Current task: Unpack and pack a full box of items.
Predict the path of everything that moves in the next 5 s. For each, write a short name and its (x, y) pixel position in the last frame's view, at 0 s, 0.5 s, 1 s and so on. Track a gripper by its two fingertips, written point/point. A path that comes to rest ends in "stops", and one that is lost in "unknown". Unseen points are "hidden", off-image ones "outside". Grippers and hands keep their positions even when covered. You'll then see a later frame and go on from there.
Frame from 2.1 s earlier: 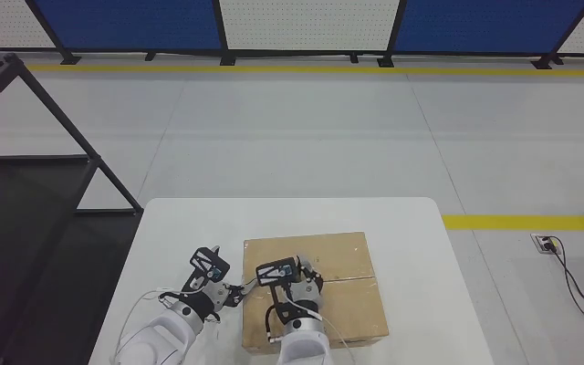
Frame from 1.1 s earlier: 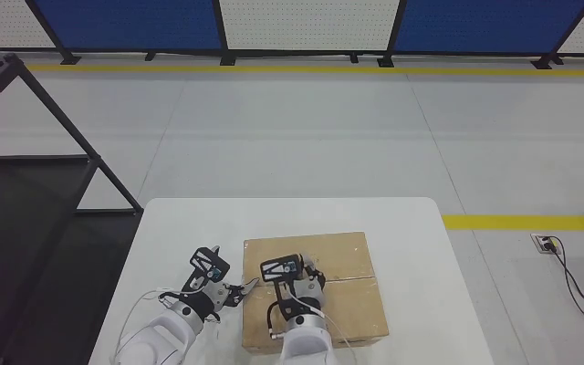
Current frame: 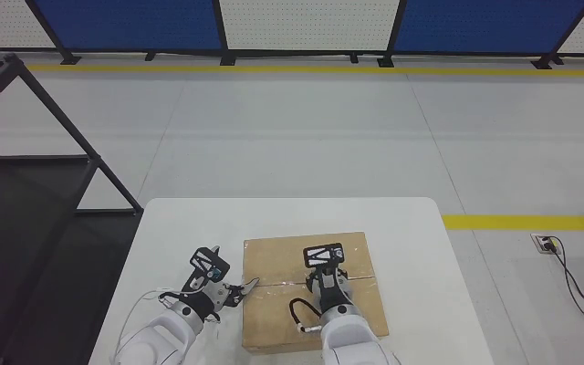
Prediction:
robot's right gripper: (317, 256)/(318, 255) (329, 257)/(330, 257) (330, 259)/(335, 258) (321, 260)/(322, 260) (321, 261)/(322, 261) (331, 258)/(332, 258) (342, 261)/(343, 261) (334, 264)/(379, 263) (358, 258)/(411, 268) (341, 269)/(404, 264) (312, 276)/(370, 246)

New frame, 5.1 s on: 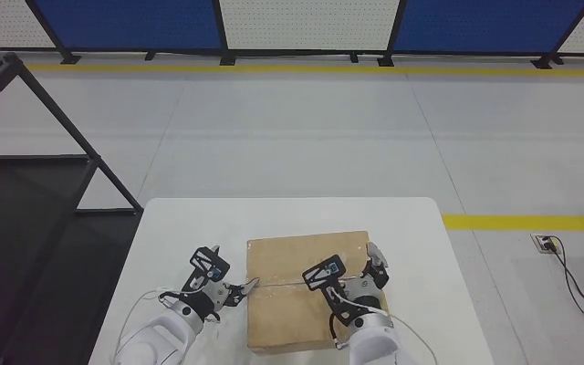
robot's right gripper: (323, 276)/(378, 245) (325, 265)/(379, 233) (327, 260)/(354, 208) (332, 268)/(361, 216) (333, 274)/(359, 221) (330, 280)/(356, 227) (334, 266)/(353, 233) (334, 270)/(345, 245) (339, 256)/(340, 255) (338, 260)/(339, 260) (336, 261)/(337, 260)

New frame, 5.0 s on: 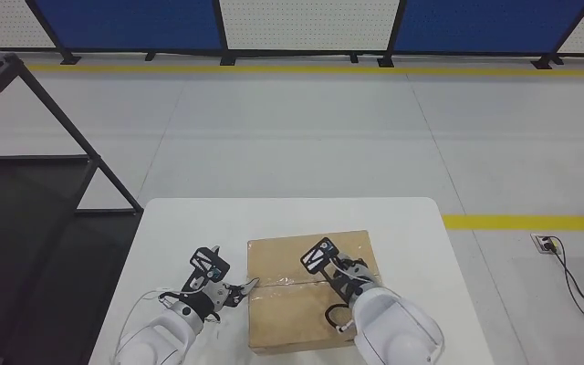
robot's right gripper: (336, 261)/(337, 260) (334, 262)/(335, 262) (333, 262)/(333, 262) (333, 263)/(333, 263) (332, 261)/(332, 260) (332, 256)/(333, 256) (333, 257)/(333, 257) (336, 261)/(337, 261) (339, 260)/(339, 259) (343, 266)/(343, 266) (348, 265)/(349, 265)

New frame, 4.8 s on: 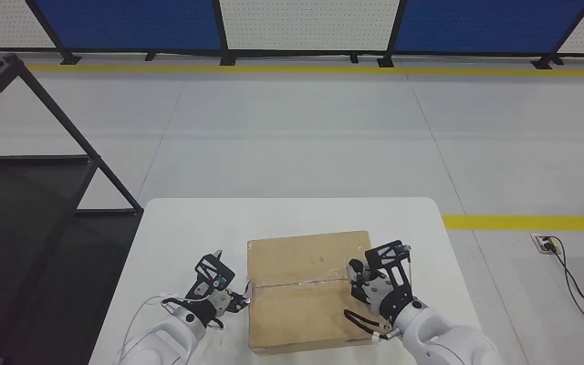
robot's left gripper: (216, 251)/(261, 288) (216, 251)/(261, 288) (216, 251)/(261, 288) (214, 250)/(261, 288) (210, 249)/(258, 285) (209, 251)/(257, 288) (210, 253)/(258, 290) (197, 252)/(250, 288) (199, 253)/(253, 289) (192, 247)/(250, 276) (197, 244)/(254, 274)
robot's right gripper: (346, 265)/(346, 265) (350, 265)/(351, 265) (348, 268)/(348, 268) (350, 267)/(351, 266) (356, 267)/(356, 267) (346, 274)/(362, 267) (344, 277)/(372, 266) (337, 276)/(373, 261) (322, 286)/(377, 261) (309, 270)/(327, 260) (337, 268)/(337, 268)

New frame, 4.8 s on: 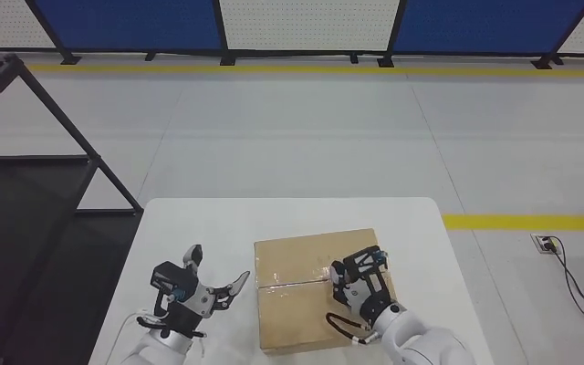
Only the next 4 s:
robot's left gripper: (194, 245)/(251, 275) (196, 244)/(253, 274) (197, 244)/(254, 274) (196, 245)/(253, 275) (198, 242)/(254, 273) (234, 237)/(285, 277) (229, 241)/(277, 278) (181, 242)/(239, 269) (129, 250)/(196, 266)
robot's right gripper: (328, 266)/(328, 266) (339, 263)/(339, 263) (348, 259)/(348, 258) (323, 258)/(323, 258) (346, 260)/(347, 260) (336, 267)/(336, 267) (337, 267)/(337, 267) (352, 256)/(353, 256) (375, 255)/(387, 254)

